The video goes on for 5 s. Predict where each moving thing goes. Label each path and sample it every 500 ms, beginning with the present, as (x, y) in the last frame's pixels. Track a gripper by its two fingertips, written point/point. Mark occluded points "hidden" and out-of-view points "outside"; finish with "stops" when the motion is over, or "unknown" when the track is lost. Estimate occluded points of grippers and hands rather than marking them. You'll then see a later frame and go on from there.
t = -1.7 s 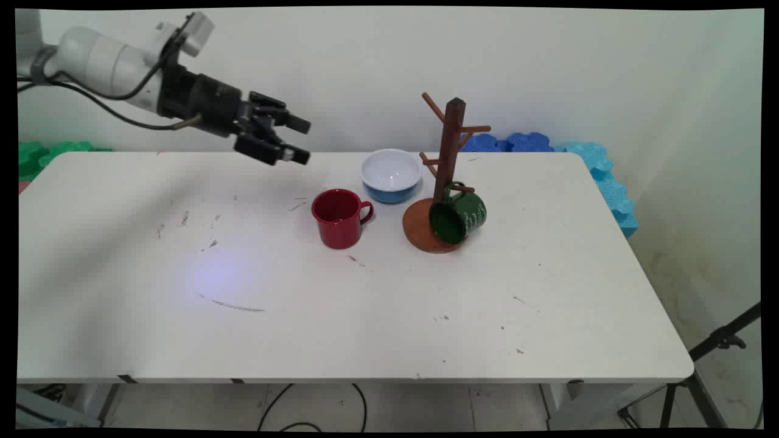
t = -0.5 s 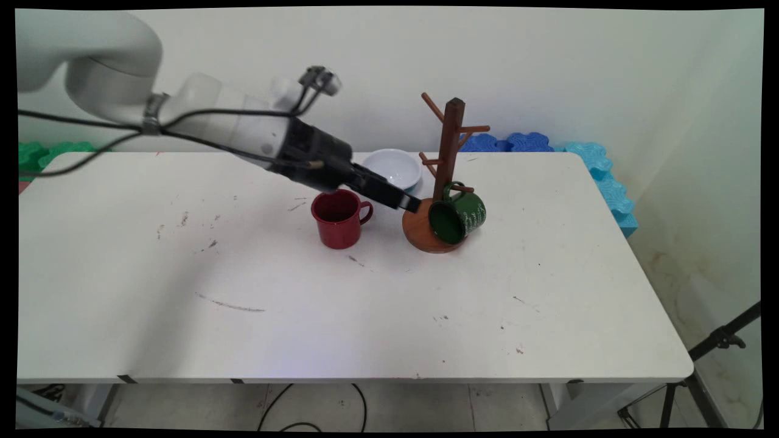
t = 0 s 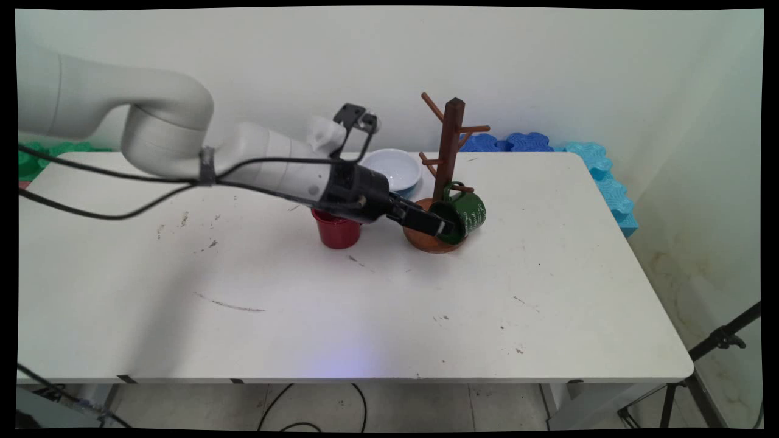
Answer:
robot gripper: (453, 230)/(443, 221) (460, 224)/(449, 217) (466, 221)/(454, 215) (469, 230)/(456, 222) (469, 244)/(452, 230) (464, 251)/(445, 234) (473, 250)/(451, 232) (483, 246)/(460, 228) (492, 243)/(468, 225) (494, 236)/(471, 222) (482, 230)/(469, 222)

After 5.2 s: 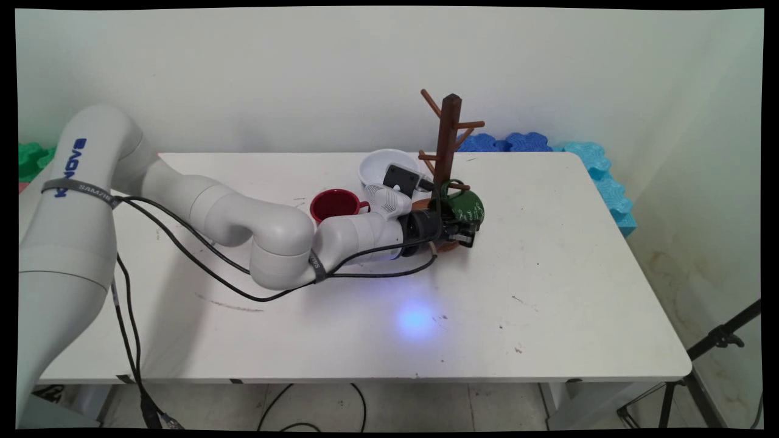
green mug: (456, 212) (455, 211) (460, 214) (469, 215) (479, 211) (484, 209) (472, 208) (455, 196) (401, 195) (341, 196) (318, 202)
red mug: (338, 219) (337, 219) (339, 218) (340, 218) (340, 218) (340, 218) (340, 218) (340, 218) (340, 218) (338, 218) (323, 230)
robot gripper: (475, 227)/(467, 223) (473, 227)/(466, 223) (477, 231)/(469, 226) (485, 231)/(478, 226) (494, 229)/(487, 224) (499, 229)/(491, 223) (486, 227)/(478, 221) (465, 217)/(459, 211) (408, 215)/(403, 209) (344, 215)/(342, 209) (320, 221)/(319, 215)

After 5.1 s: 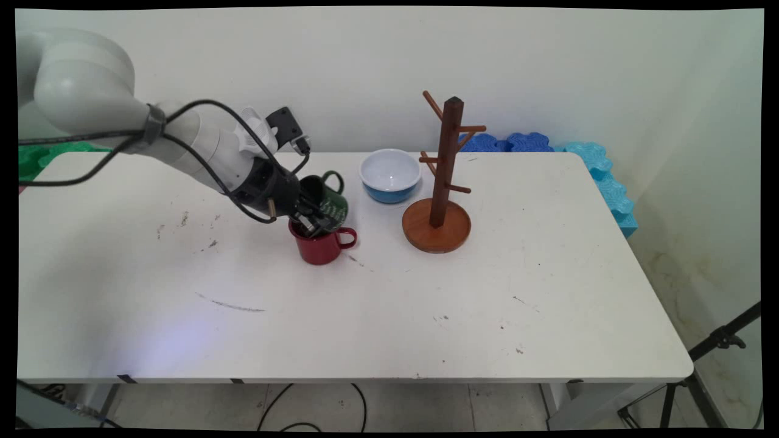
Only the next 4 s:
green mug: (321, 204) (349, 202) (354, 216) (353, 233) (361, 242) (372, 249) (377, 256) (380, 261) (383, 265)
robot gripper: (324, 223)/(323, 217) (348, 222)/(347, 216) (351, 237)/(350, 230) (347, 255)/(349, 248) (356, 265)/(357, 258) (367, 273)/(368, 265) (374, 279)/(374, 272) (377, 285)/(377, 275) (379, 290)/(379, 274)

